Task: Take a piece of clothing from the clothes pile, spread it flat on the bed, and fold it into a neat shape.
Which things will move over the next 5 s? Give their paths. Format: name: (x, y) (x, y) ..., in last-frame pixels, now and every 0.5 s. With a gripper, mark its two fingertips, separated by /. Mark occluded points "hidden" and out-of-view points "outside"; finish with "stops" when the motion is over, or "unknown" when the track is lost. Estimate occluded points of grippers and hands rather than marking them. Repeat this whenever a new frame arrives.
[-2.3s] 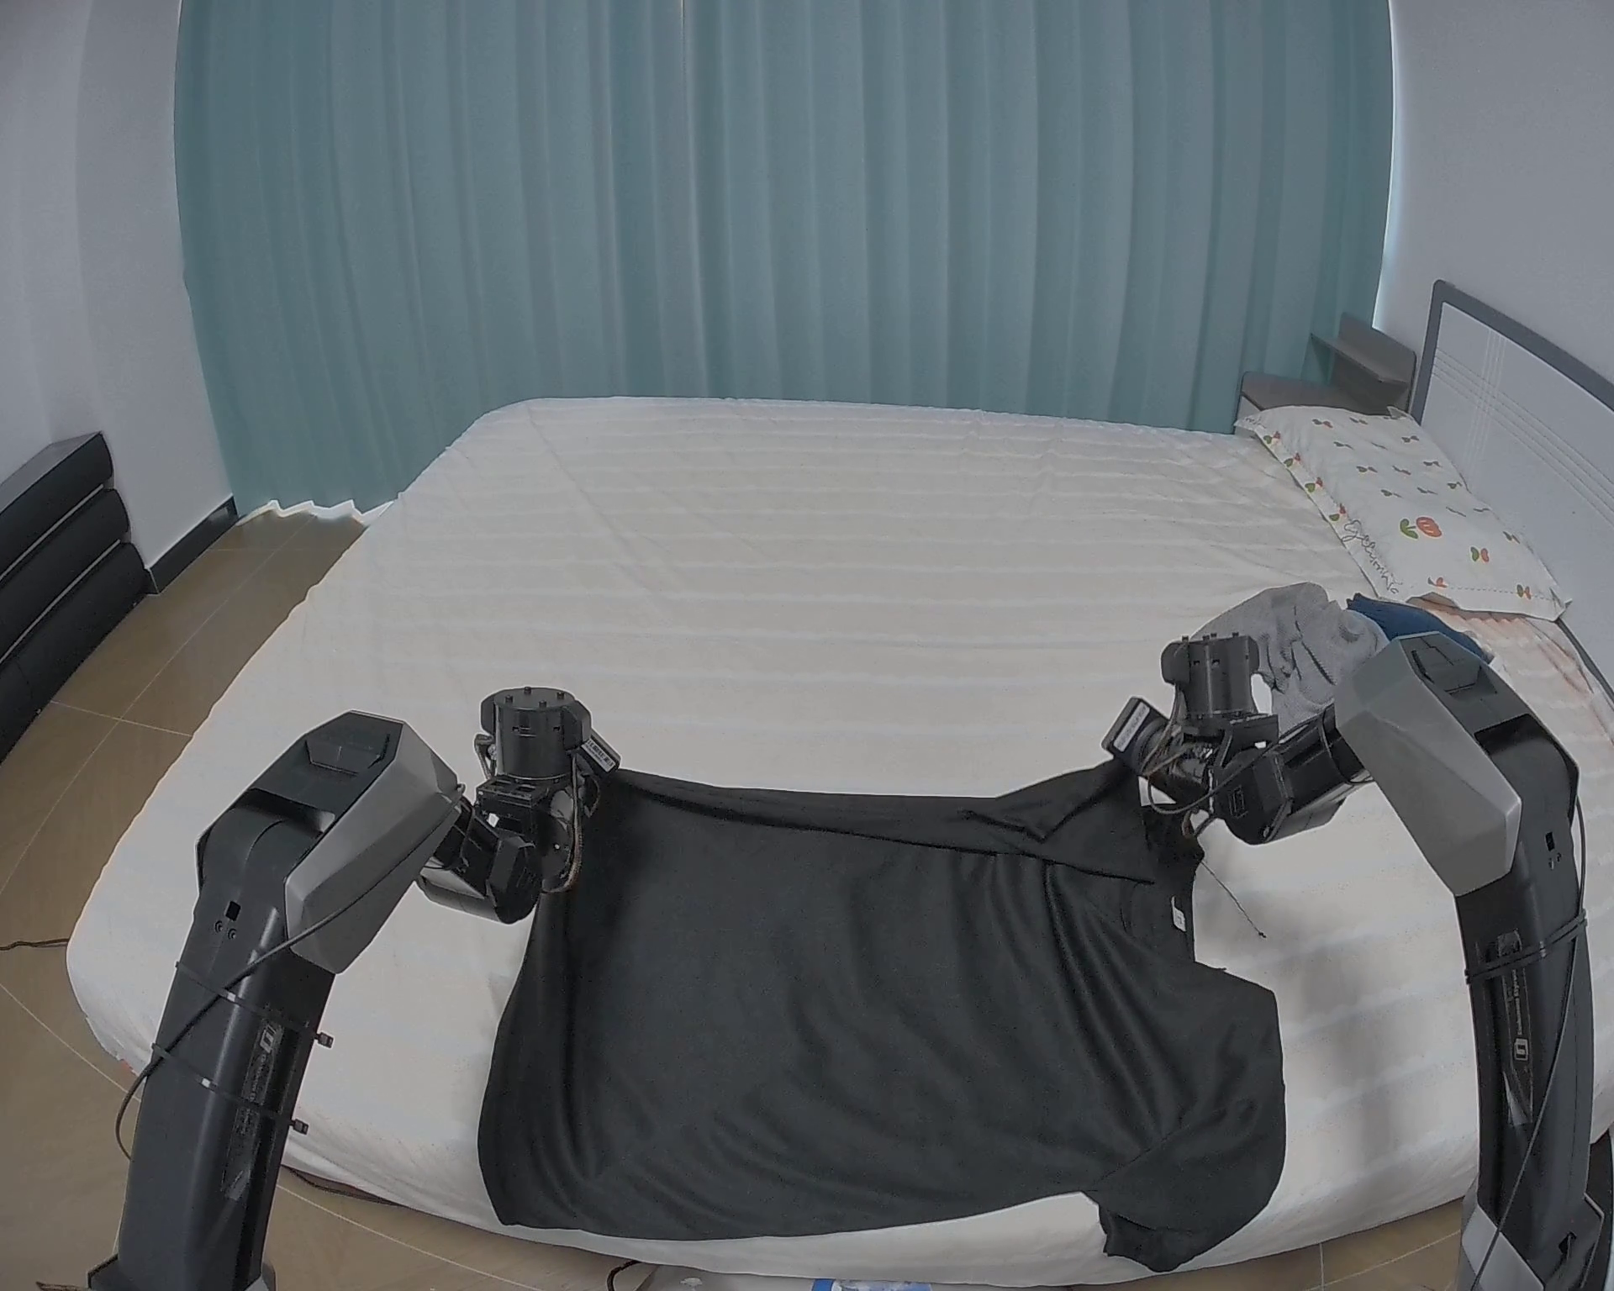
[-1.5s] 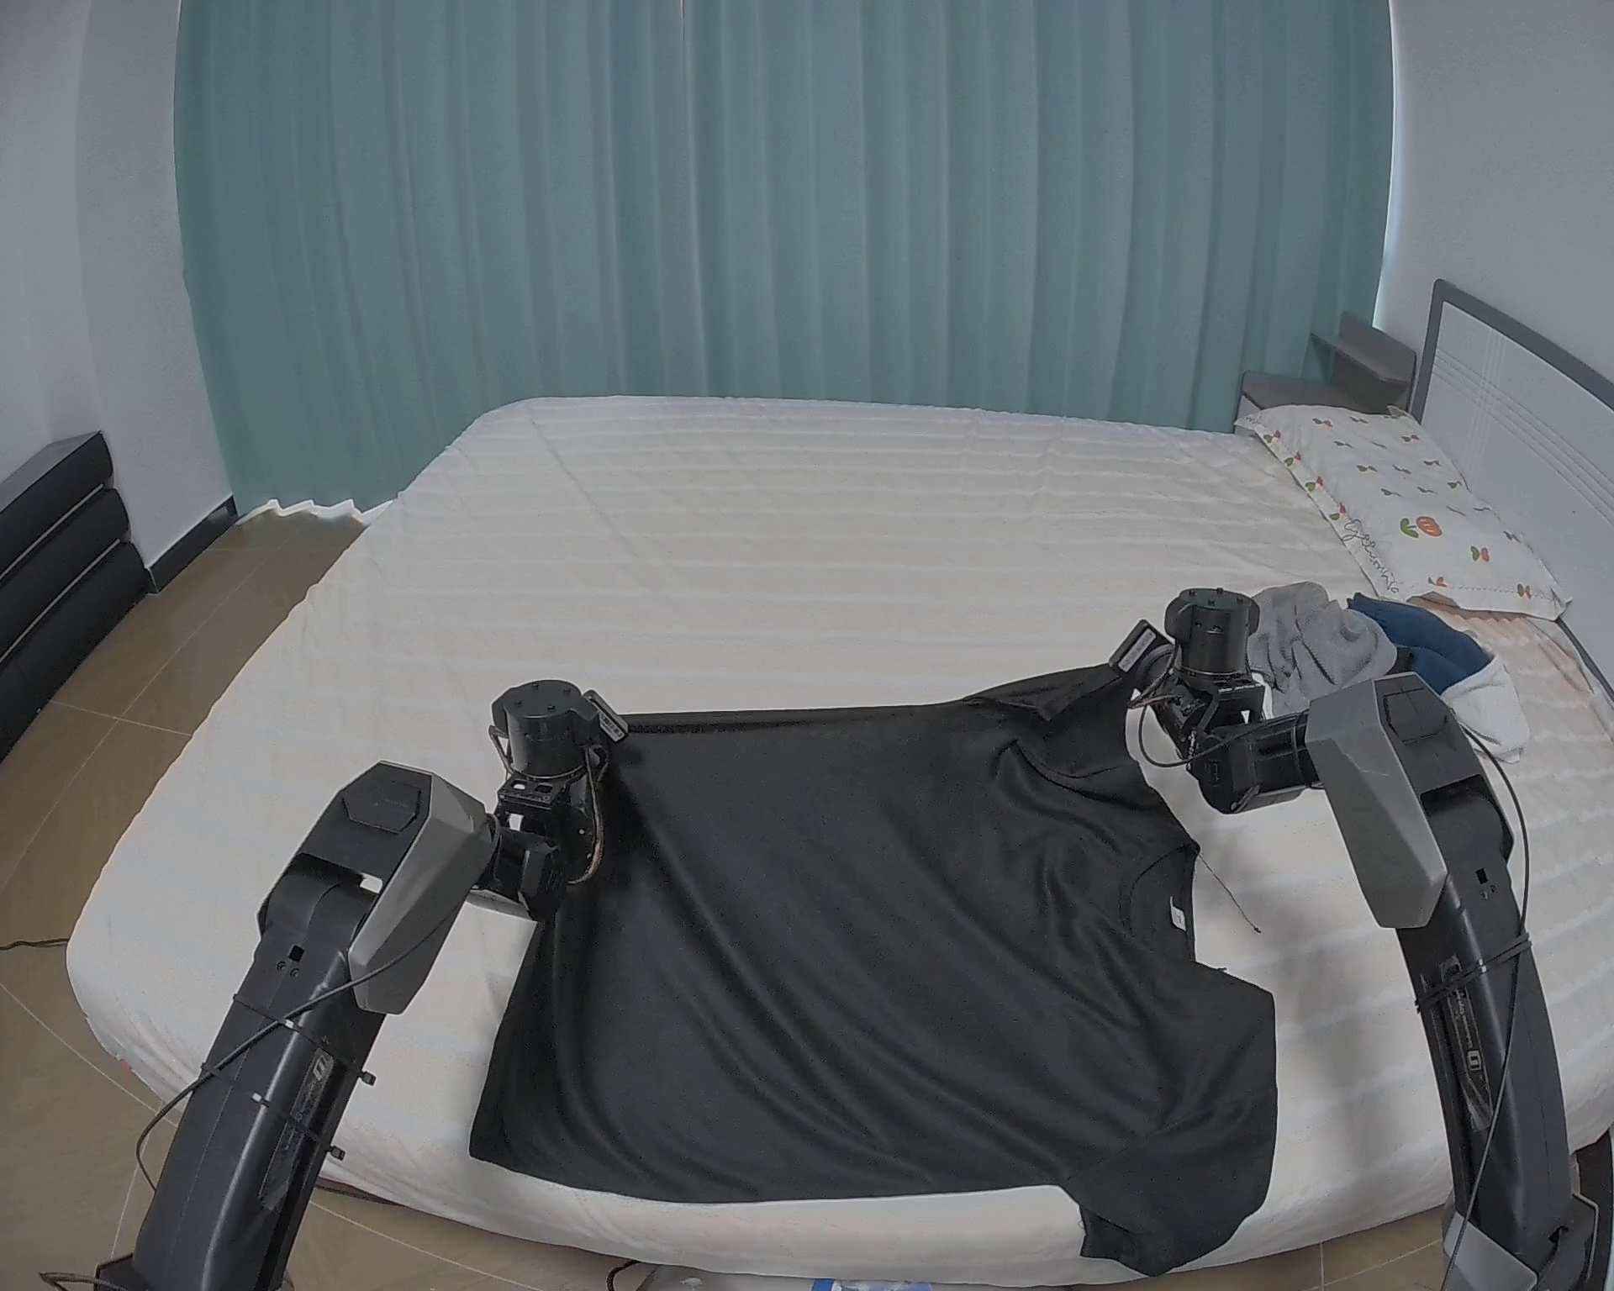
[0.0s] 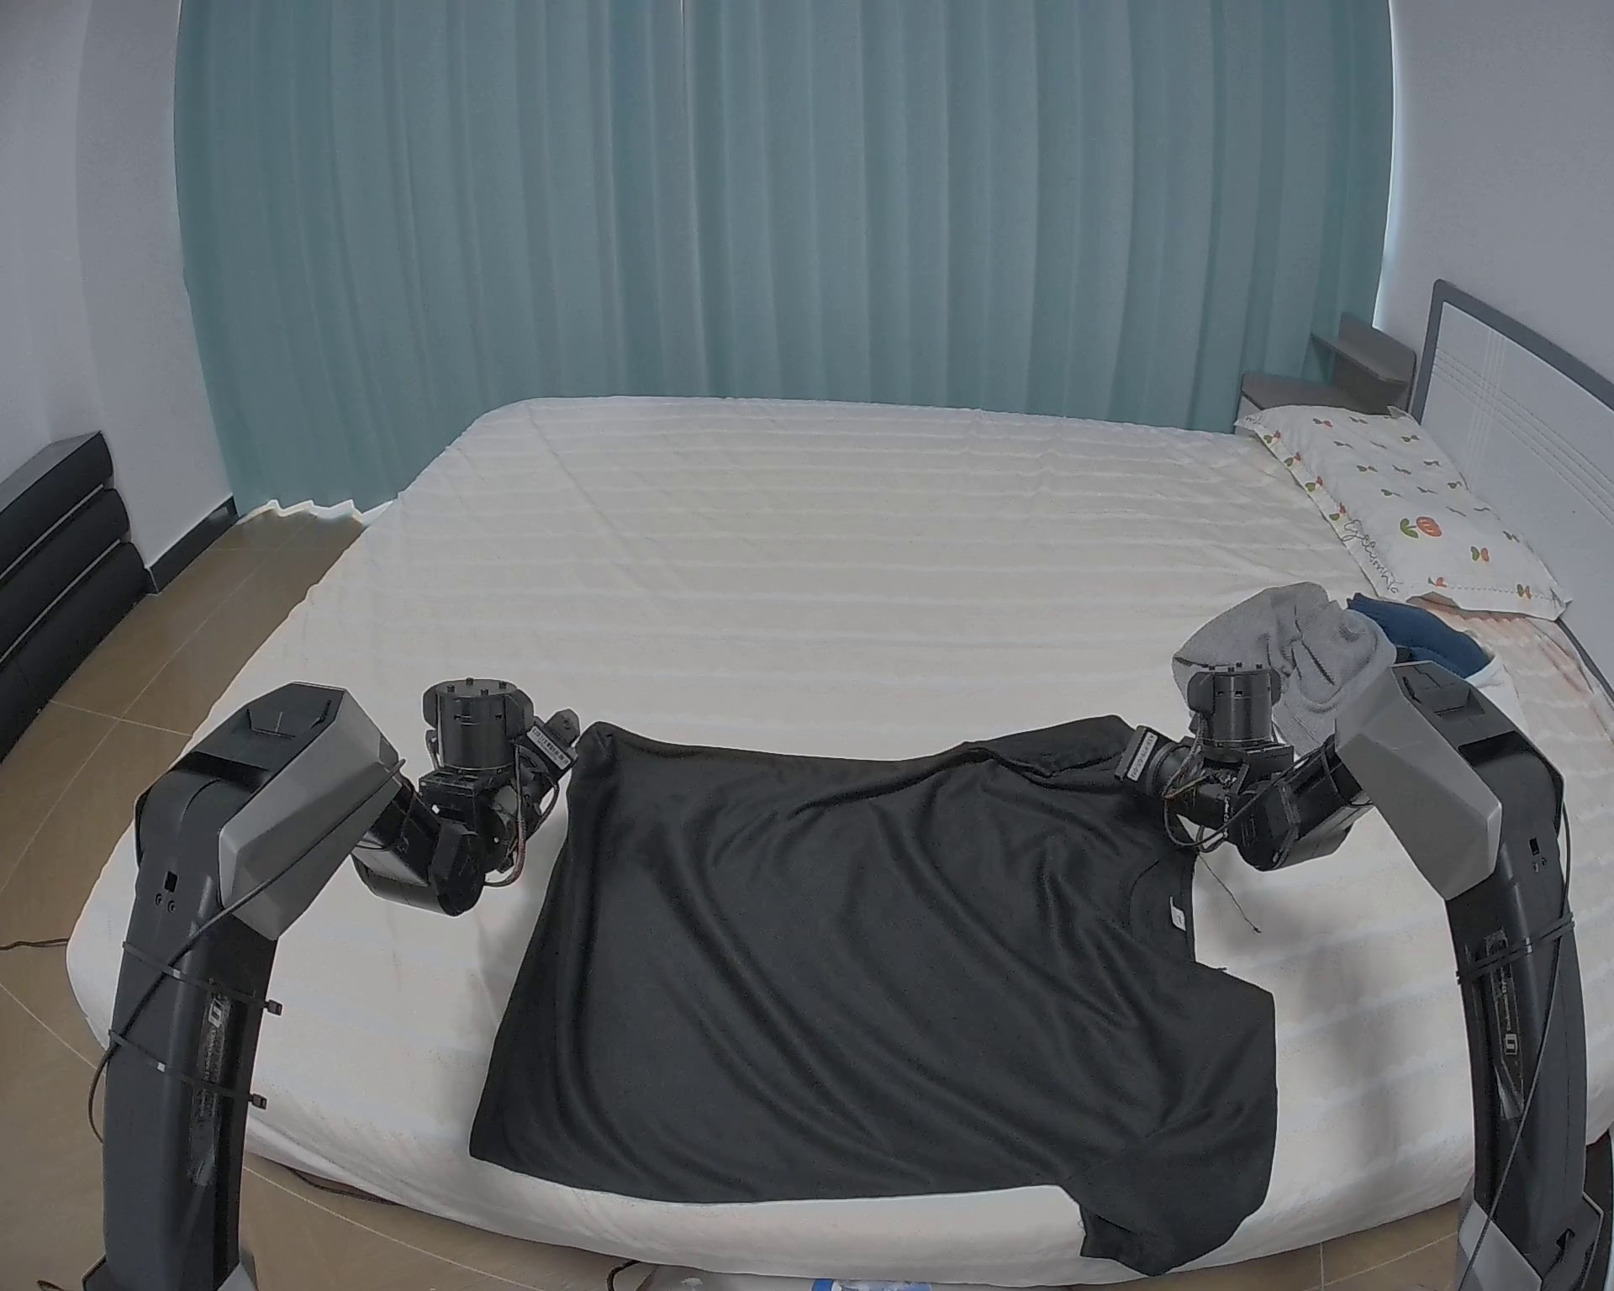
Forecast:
black T-shirt: (888, 978) (890, 973) (890, 976) (890, 976) (890, 976) (887, 939) (885, 908) (885, 903) (885, 903) (879, 905) (872, 905)
robot's left gripper: (506, 792)/(571, 725) (515, 827)/(583, 762) (520, 832)/(588, 766) (526, 839)/(593, 770) (503, 897)/(576, 827) (504, 1010)/(582, 942) (492, 1070)/(578, 1010) (481, 1077)/(574, 1028) (516, 1052)/(524, 1048) (469, 1066)/(475, 1063) (443, 1067)/(449, 1065)
robot's right gripper: (1137, 748)/(1141, 750) (1161, 692)/(1166, 695) (1132, 701)/(1203, 745) (1183, 800)/(1253, 850) (1232, 849)/(1303, 905) (1244, 898)/(1317, 951) (1227, 904)/(1303, 955) (1223, 937)/(1301, 985) (1211, 998)/(1294, 1032) (1189, 1051)/(1276, 1074) (1170, 1033)/(1257, 1056)

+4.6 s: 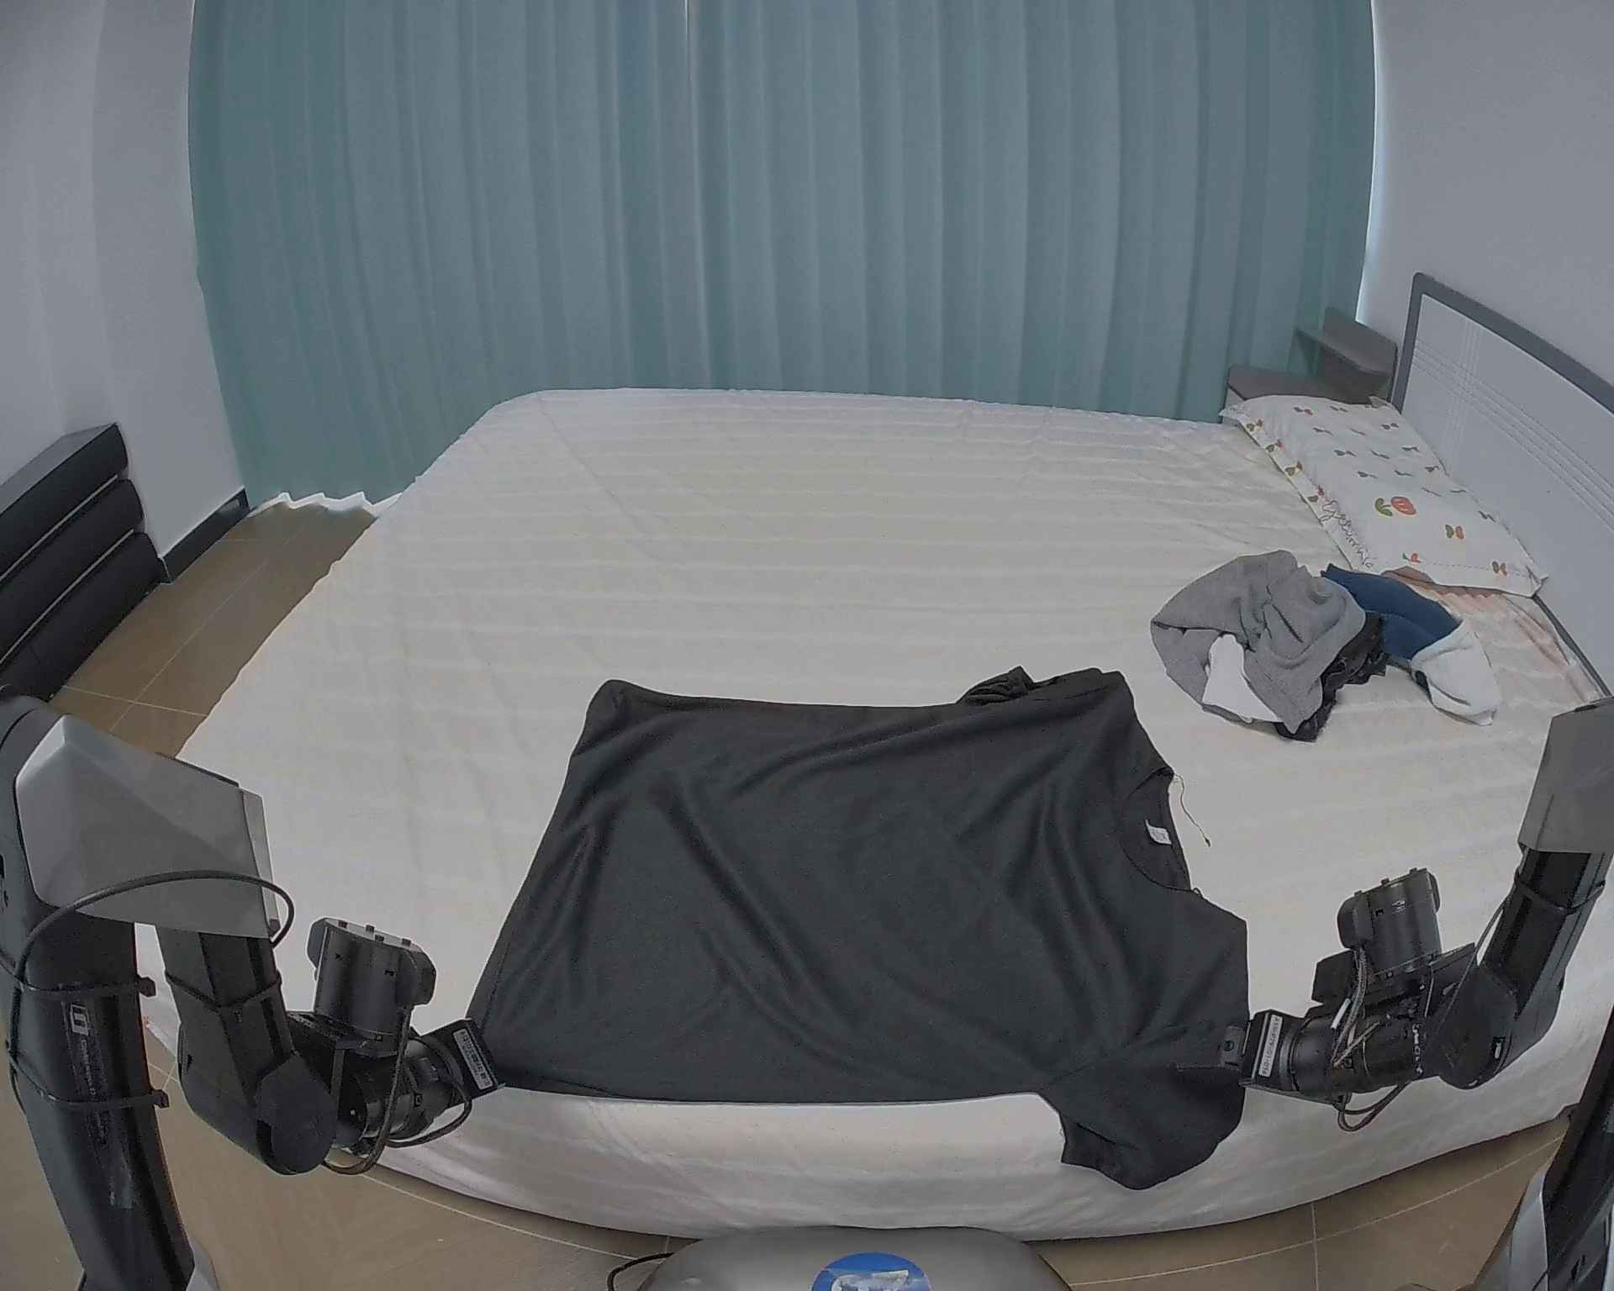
black T-shirt: (878, 905) (870, 905) (870, 896) (870, 887) (870, 880) (871, 881) (874, 891) (871, 910) (868, 928) (868, 928) (868, 943)
robot's left gripper: (463, 1065)/(469, 1063) (443, 1066)/(449, 1064) (452, 1043)/(457, 1041) (464, 1033)/(469, 1030) (464, 1037)/(469, 1034) (465, 1038)/(470, 1035) (458, 1053)/(464, 1050) (433, 1105)/(439, 1104) (421, 1118)/(469, 1111) (397, 1061)/(497, 1037) (409, 1009)/(497, 960)
robot's right gripper: (1182, 1048)/(1270, 1071) (1172, 1030)/(1248, 1050) (1207, 947)/(1212, 949) (1174, 902)/(1238, 933) (1169, 972)/(1248, 1001) (1148, 1027)/(1198, 1038) (1226, 1084)/(1230, 1085) (1238, 1138)/(1242, 1138) (1217, 1130)/(1257, 1126) (1199, 1042)/(1282, 1054) (1202, 1020)/(1284, 1034)

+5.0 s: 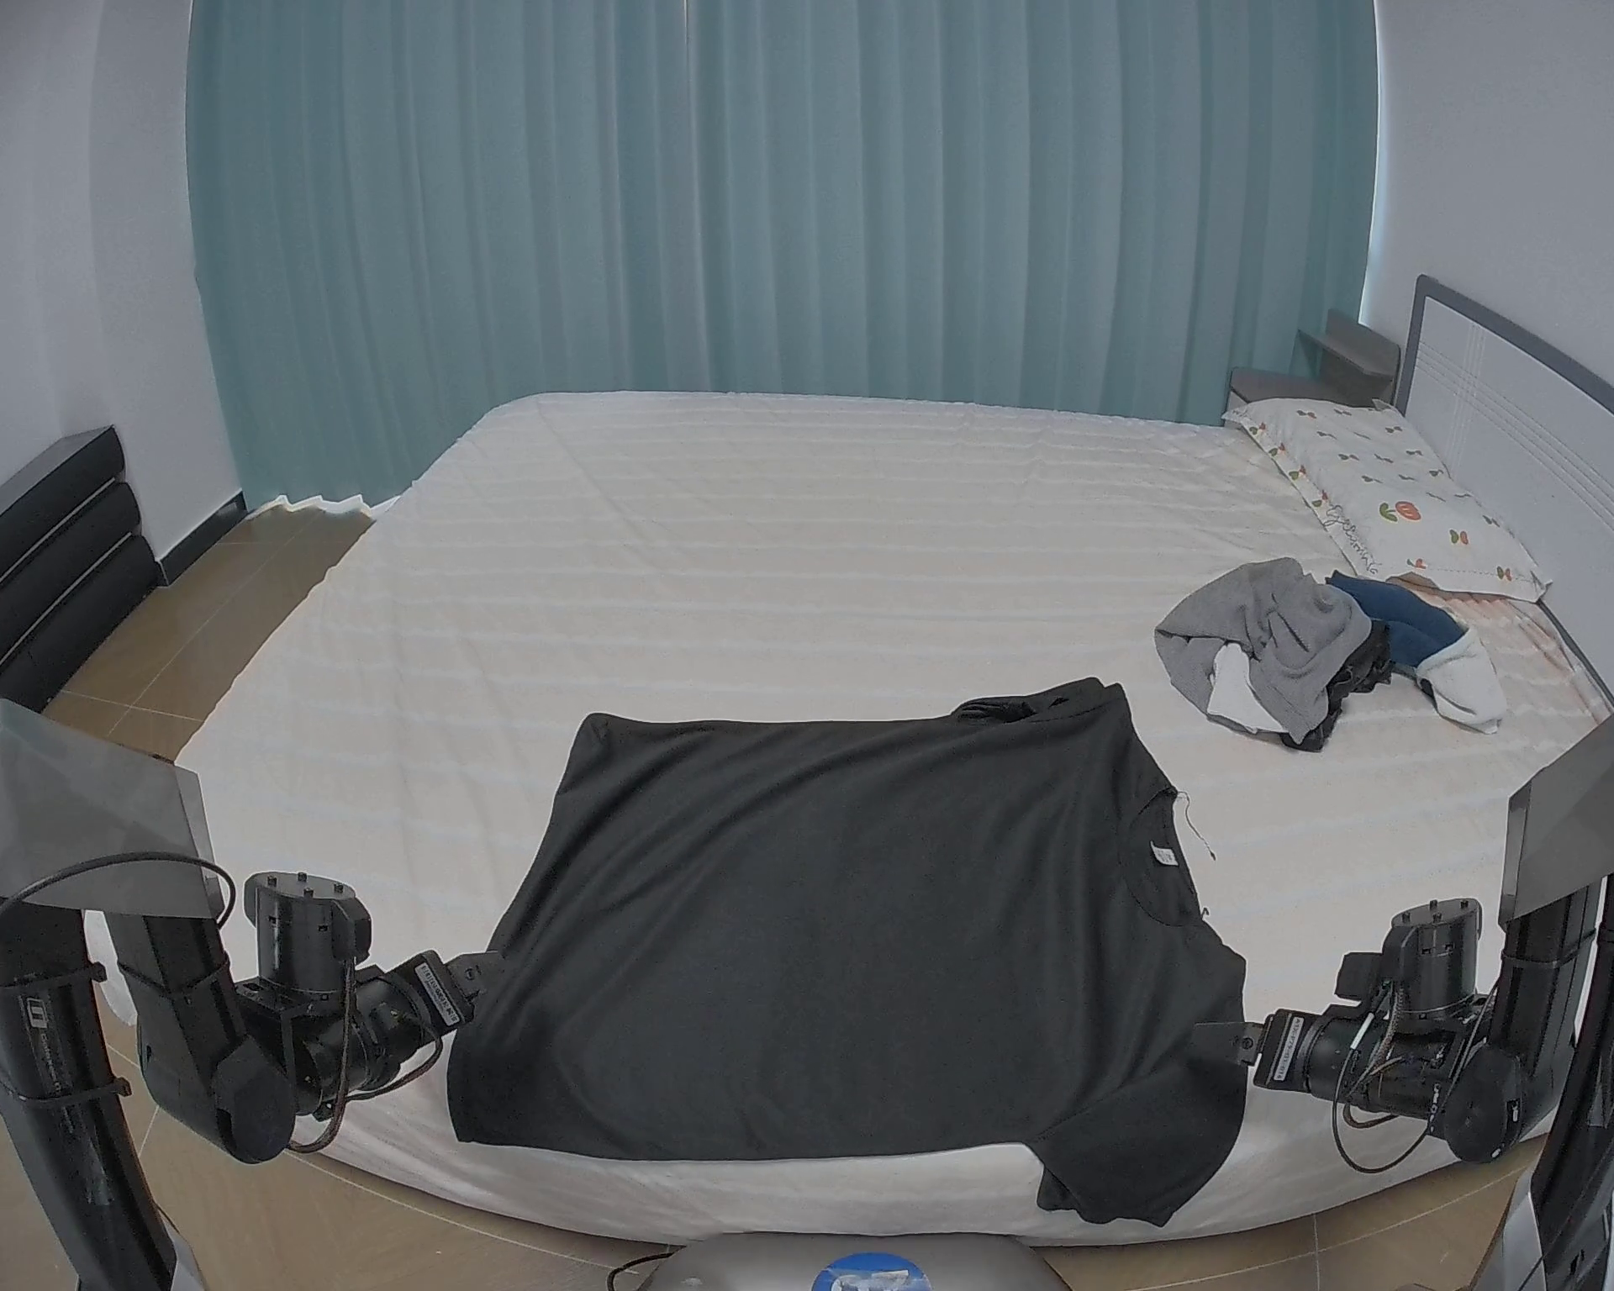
black T-shirt: (868, 943) (868, 987) stops
robot's left gripper: (409, 1009)/(497, 960) (436, 917)/(515, 856) (496, 787)/(568, 721) (551, 788)/(611, 717) (568, 771)/(589, 746) (551, 721)/(554, 717) (518, 760)/(571, 695) (514, 788)/(568, 716) (540, 780)/(561, 755) (517, 777)/(521, 773) (490, 805)/(544, 736)
robot's right gripper: (1202, 1020)/(1284, 1034) (1201, 1019)/(1284, 1034) (1201, 1011)/(1280, 1031) (1200, 1005)/(1278, 1031) (1197, 1007)/(1276, 1032) (1195, 1007)/(1273, 1035) (1194, 1007)/(1271, 1035) (1194, 1007)/(1271, 1036) (1193, 1008)/(1269, 1038) (1194, 1008)/(1270, 1038) (1182, 962)/(1257, 995)

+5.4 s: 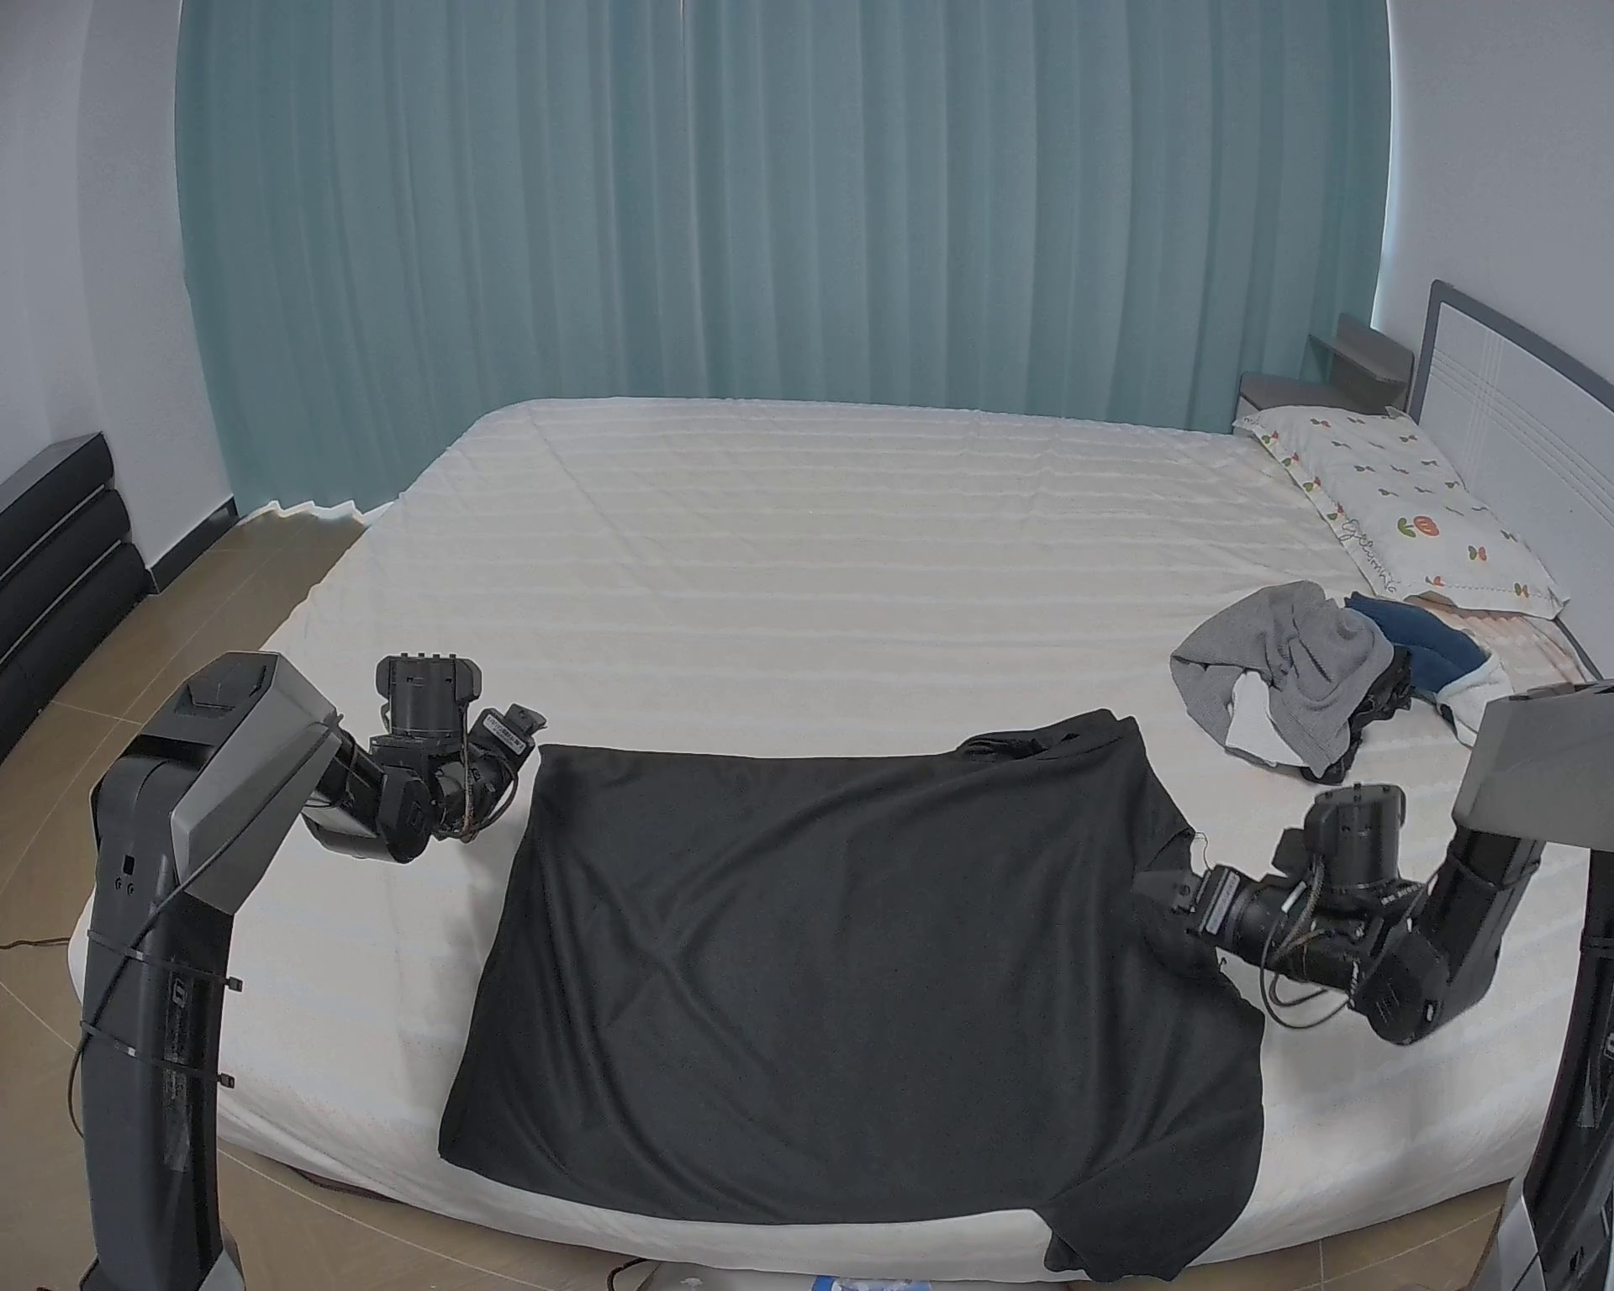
robot's right gripper: (1139, 856)/(1214, 897) (1109, 709)/(1184, 757) (1106, 679)/(1177, 730) (1095, 711)/(1161, 766) (1136, 746)/(1140, 749) (1152, 803)/(1156, 805) (1148, 825)/(1181, 839) (1115, 692)/(1190, 746) (1052, 692)/(1108, 768) (1039, 714)/(1092, 789) (1073, 746)/(1077, 750)

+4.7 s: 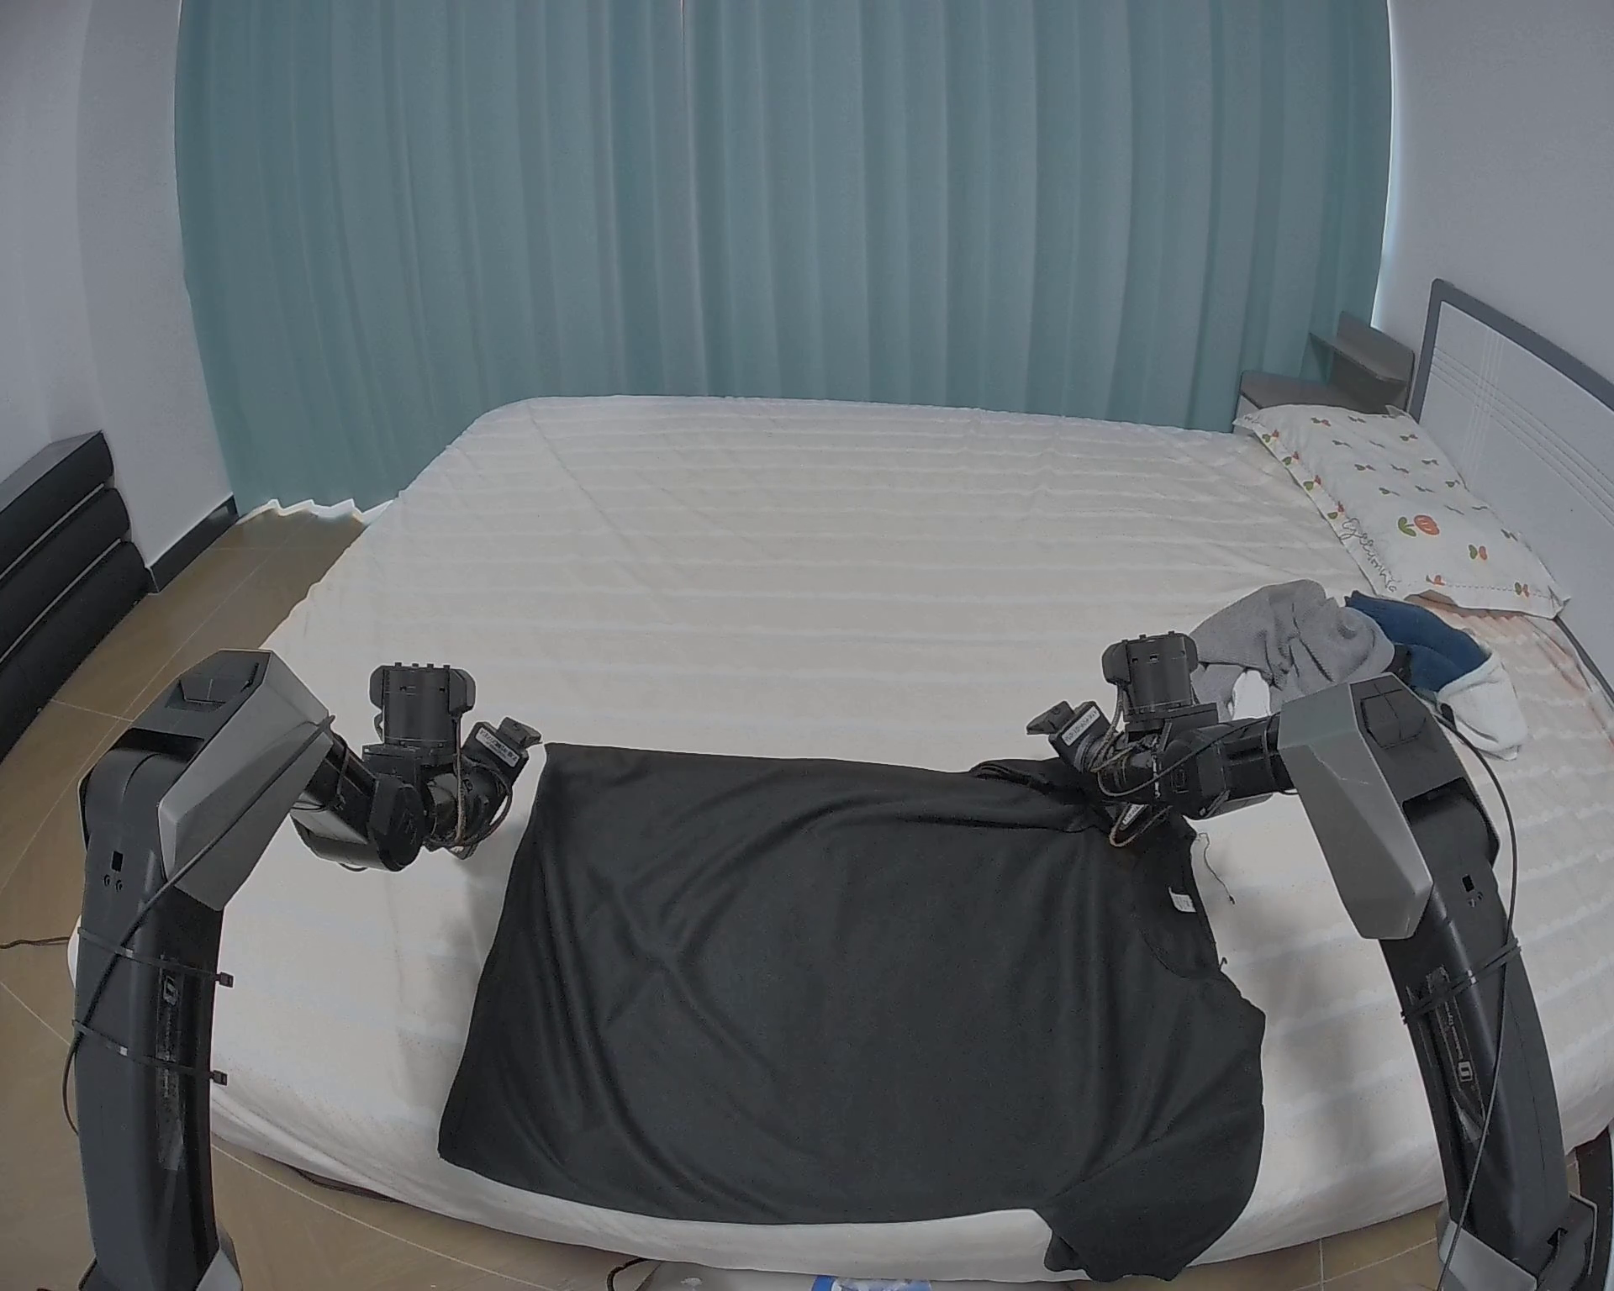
robot's left gripper: (486, 823)/(535, 742) (486, 822)/(535, 741) (486, 821)/(535, 740) (485, 821)/(535, 740) (486, 821)/(536, 740) (486, 821)/(536, 740) (485, 820)/(535, 739) (486, 820)/(536, 739) (486, 820)/(536, 740) (505, 782)/(555, 701) (531, 762)/(586, 687)
robot's right gripper: (1041, 724)/(1090, 793) (1082, 722)/(1085, 726) (1088, 633)/(1093, 642) (1062, 633)/(1116, 701) (1116, 677)/(1173, 741) (1116, 726)/(1171, 782) (1140, 741)/(1144, 745) (1150, 678)/(1153, 682) (1130, 677)/(1161, 706) (1127, 699)/(1191, 756) (1156, 721)/(1221, 782)

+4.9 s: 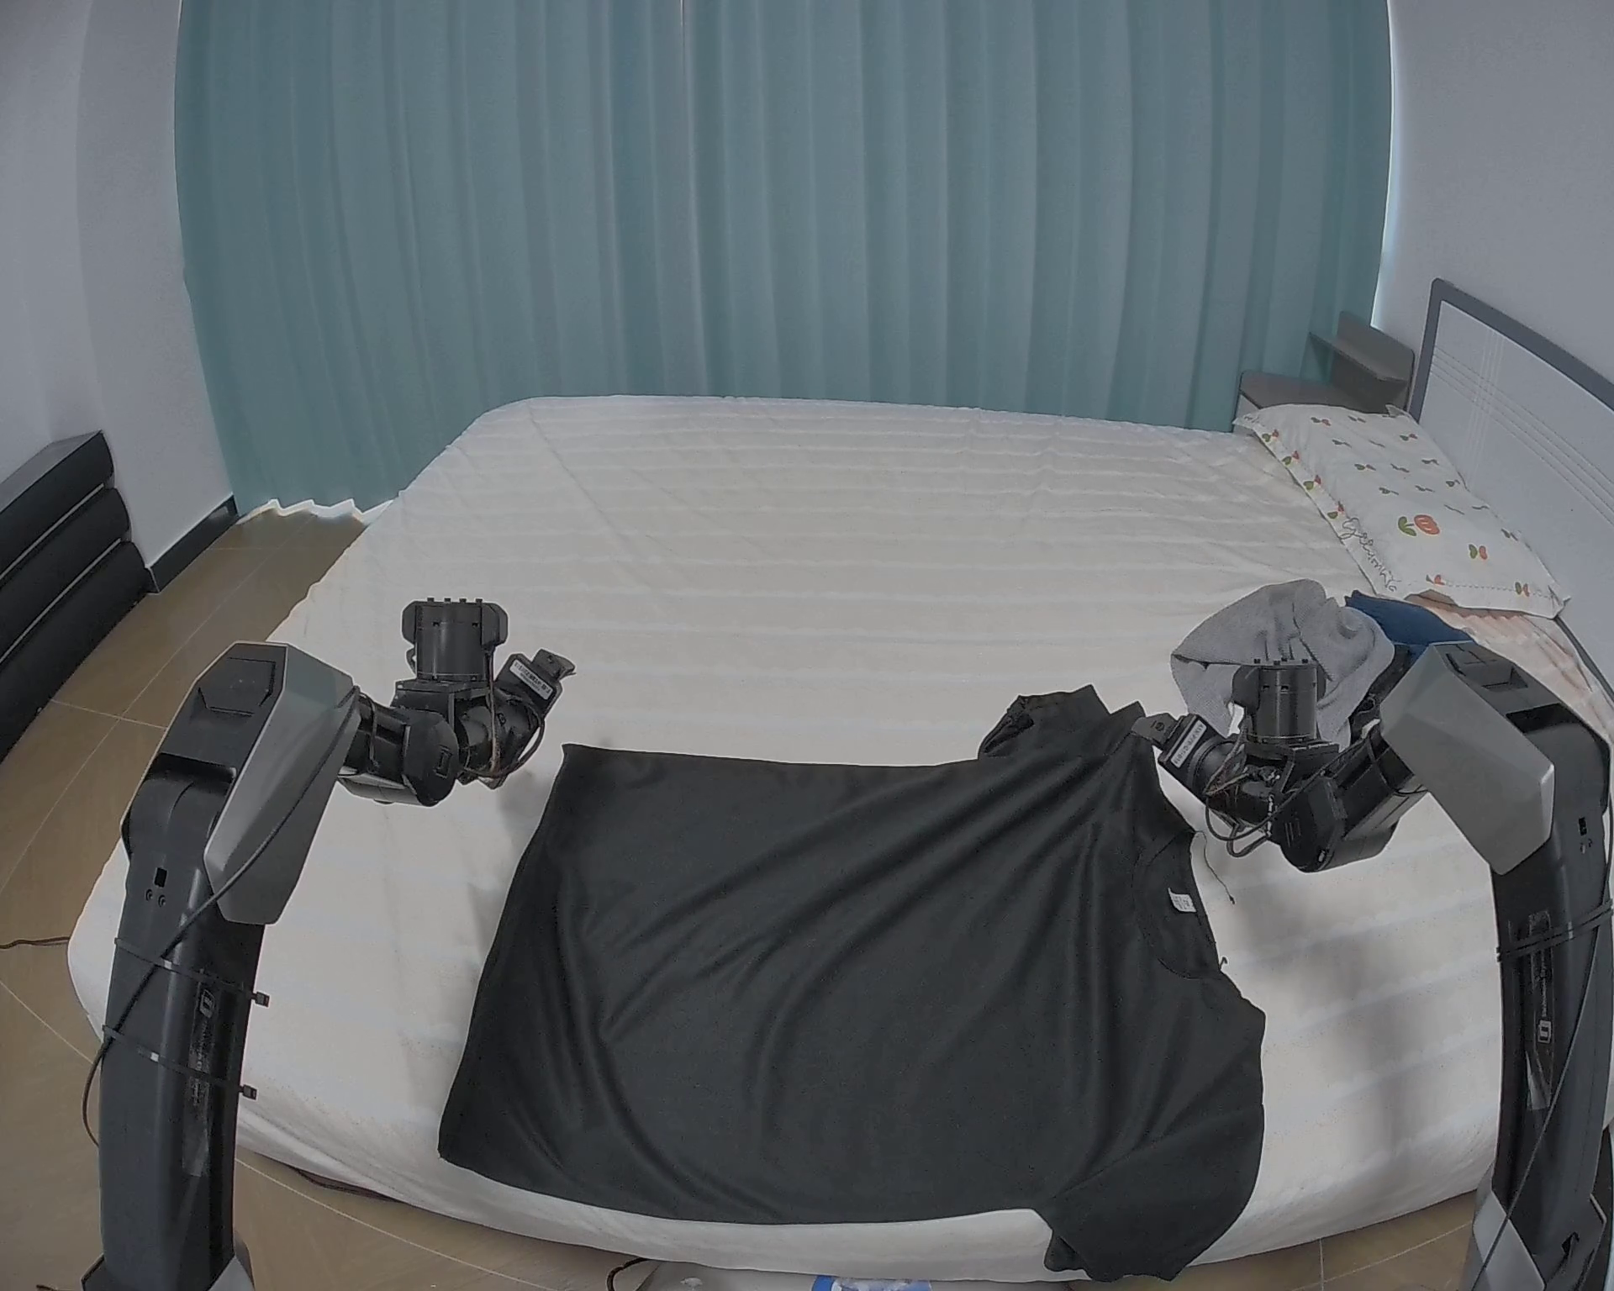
black T-shirt: (870, 986) (870, 986) (870, 986) (864, 978) (860, 976) (860, 976) (860, 976) (860, 976) (860, 976) (860, 976) (860, 939)
robot's left gripper: (521, 754)/(574, 677) (554, 777)/(610, 705) (575, 752)/(580, 746) (538, 728)/(542, 724) (520, 728)/(523, 723) (516, 731)/(519, 727) (497, 773)/(546, 699) (496, 774)/(545, 699) (469, 775)/(521, 695) (447, 874)/(504, 787) (467, 970)/(533, 887)
robot's right gripper: (1148, 721)/(1213, 780) (1173, 707)/(1236, 772) (1169, 706)/(1230, 773) (1163, 723)/(1225, 787) (1145, 762)/(1207, 822) (1154, 785)/(1190, 820) (1177, 792)/(1181, 797) (1154, 771)/(1203, 820) (1200, 751)/(1261, 821) (1270, 797)/(1339, 865) (1332, 859)/(1403, 918)

